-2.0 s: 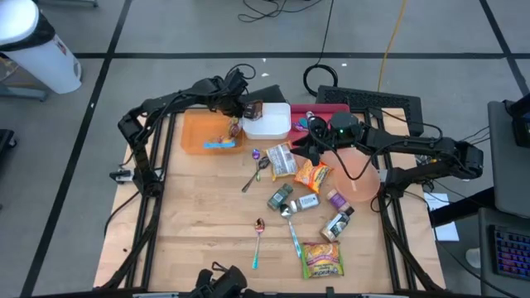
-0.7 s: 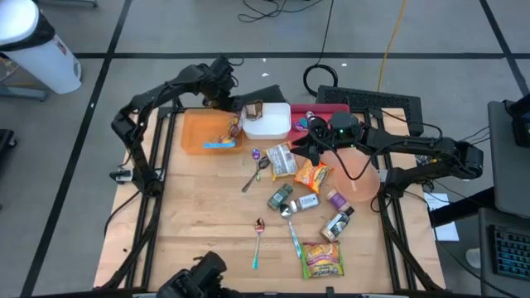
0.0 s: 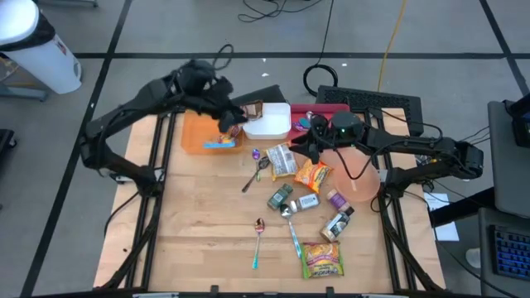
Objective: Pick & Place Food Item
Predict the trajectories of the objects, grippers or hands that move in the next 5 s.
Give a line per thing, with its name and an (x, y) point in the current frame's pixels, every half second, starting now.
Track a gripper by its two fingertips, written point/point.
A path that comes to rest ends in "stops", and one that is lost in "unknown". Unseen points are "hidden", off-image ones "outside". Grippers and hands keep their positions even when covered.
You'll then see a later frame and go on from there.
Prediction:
robot's left gripper: (246, 114)/(249, 121) (287, 143)/(285, 155) (292, 156)/(292, 166) (301, 142)/(300, 152) (270, 129)/(270, 139) (258, 127)/(259, 135) (256, 148)/(258, 153) (250, 154)/(253, 160) (246, 171)/(251, 179) (248, 178)/(254, 185) (246, 179)/(252, 185)
robot's right gripper: (289, 147)/(291, 141) (286, 138)/(289, 133) (281, 148)/(285, 143) (281, 154)/(283, 148) (291, 158)/(292, 151) (313, 134)/(314, 124) (301, 143)/(304, 134) (286, 147)/(289, 139) (285, 149)/(287, 141) (287, 142)/(290, 134) (300, 127)/(304, 118)

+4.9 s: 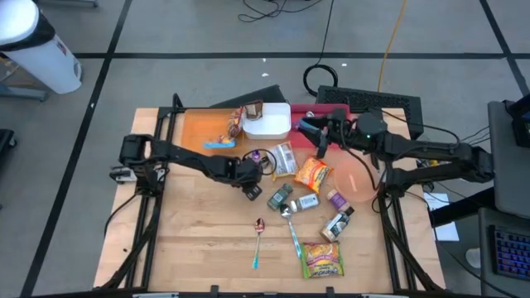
dark metal spoon: (256, 174) (256, 174) (255, 175) (254, 176) (252, 176) (252, 176) (252, 177) (254, 178) (251, 175) (248, 171) (257, 145)
robot's left gripper: (247, 178)/(253, 185) (243, 178)/(248, 183) (246, 182)/(246, 182) (249, 177)/(249, 177) (251, 172)/(252, 174) (252, 168)/(259, 176) (248, 177)/(255, 187) (249, 181)/(252, 185) (249, 183)/(249, 184) (246, 175)/(246, 175) (257, 149)/(257, 149)

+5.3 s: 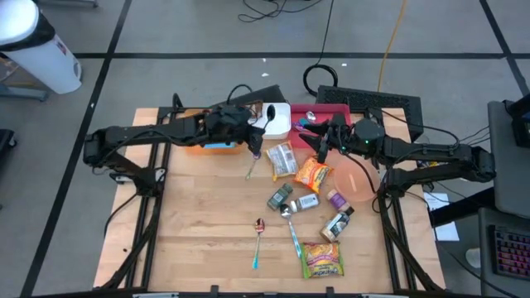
dark metal spoon: (265, 127) (272, 118) (277, 119) (282, 123) (288, 127) (288, 126) (288, 127) (287, 128) (285, 134) (282, 138) (283, 139)
robot's left gripper: (265, 130)/(265, 130) (274, 118)/(274, 118) (278, 120)/(278, 120) (283, 125)/(283, 125) (290, 130)/(290, 131) (289, 128)/(289, 129) (289, 128)/(290, 129) (287, 124)/(290, 130) (287, 119)/(289, 127) (286, 111)/(287, 119) (284, 114)/(285, 118)
robot's right gripper: (299, 134)/(303, 127) (290, 142)/(295, 134) (282, 140)/(286, 133) (282, 138)/(286, 132) (281, 142)/(284, 135) (283, 139)/(283, 138) (283, 138)/(283, 138) (282, 141)/(282, 141) (281, 148)/(281, 148) (281, 153)/(281, 153) (282, 154)/(282, 154)

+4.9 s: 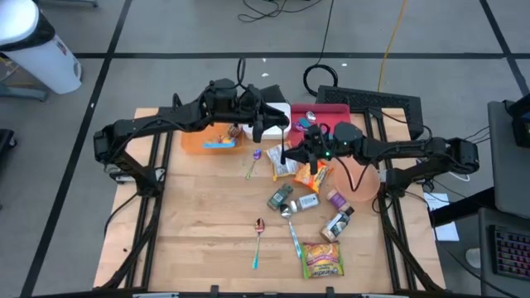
dark metal spoon: (283, 139) (283, 139) (283, 138) (281, 135) (279, 123) (276, 104) (279, 109) (280, 109) (282, 110) (283, 112) (289, 116)
robot's left gripper: (284, 113)/(285, 119) (284, 117)/(284, 118) (284, 117)/(284, 117) (283, 114)/(283, 114) (275, 103)/(275, 103) (270, 83)/(270, 83) (276, 93)/(276, 93) (277, 93)/(278, 93) (277, 93)/(278, 94) (282, 95)/(283, 97) (281, 94)/(286, 102)
robot's right gripper: (282, 154)/(282, 154) (282, 154)/(282, 154) (283, 155)/(282, 154) (286, 138)/(284, 132) (282, 121)/(287, 111) (284, 123)/(290, 113) (279, 126)/(286, 117) (281, 123)/(286, 118) (282, 122)/(283, 121) stops

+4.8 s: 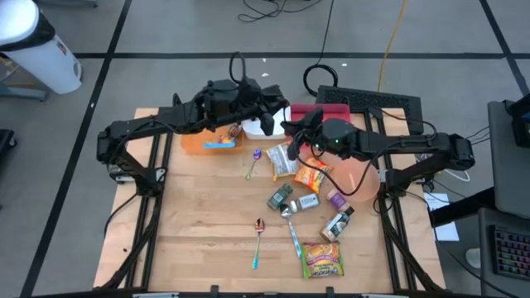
dark metal spoon: (285, 115) (295, 118) (303, 117) (308, 118) (309, 123) (309, 126) stops
robot's left gripper: (282, 95)/(286, 101) (268, 83)/(274, 94) (242, 97)/(243, 107) (249, 133)/(247, 143) (260, 137)/(259, 146) (263, 130)/(262, 137) (262, 132)/(261, 139) (262, 132)/(261, 140) (262, 132)/(261, 140) (262, 126)/(262, 133) (262, 126)/(262, 133)
robot's right gripper: (281, 124)/(281, 124) (292, 123)/(292, 123) (304, 130)/(304, 130) (308, 131)/(308, 131) (319, 130)/(319, 130) (321, 136)/(321, 136) (322, 137)/(322, 137) (322, 136)/(322, 136) (321, 137)/(322, 135) (316, 134)/(320, 130) (298, 118)/(302, 114)

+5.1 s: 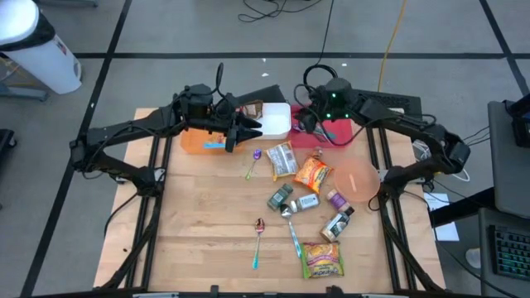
robot's left gripper: (262, 126)/(262, 133) (262, 126)/(262, 133) (262, 126)/(262, 133) (262, 125)/(262, 133) (262, 126)/(262, 133) (262, 124)/(263, 131) (263, 137)/(263, 144) (249, 165)/(250, 173) (258, 180)/(261, 191) (266, 191)/(275, 204) (278, 193)/(288, 202)
robot's right gripper: (293, 117)/(297, 112) (277, 133)/(279, 128) (271, 144)/(273, 138) (270, 139)/(272, 134) (272, 145)/(273, 138) (275, 134)/(277, 127) (292, 138)/(293, 130) (294, 151)/(295, 143) (297, 168)/(298, 161) (319, 175)/(320, 168) (323, 197)/(322, 189)

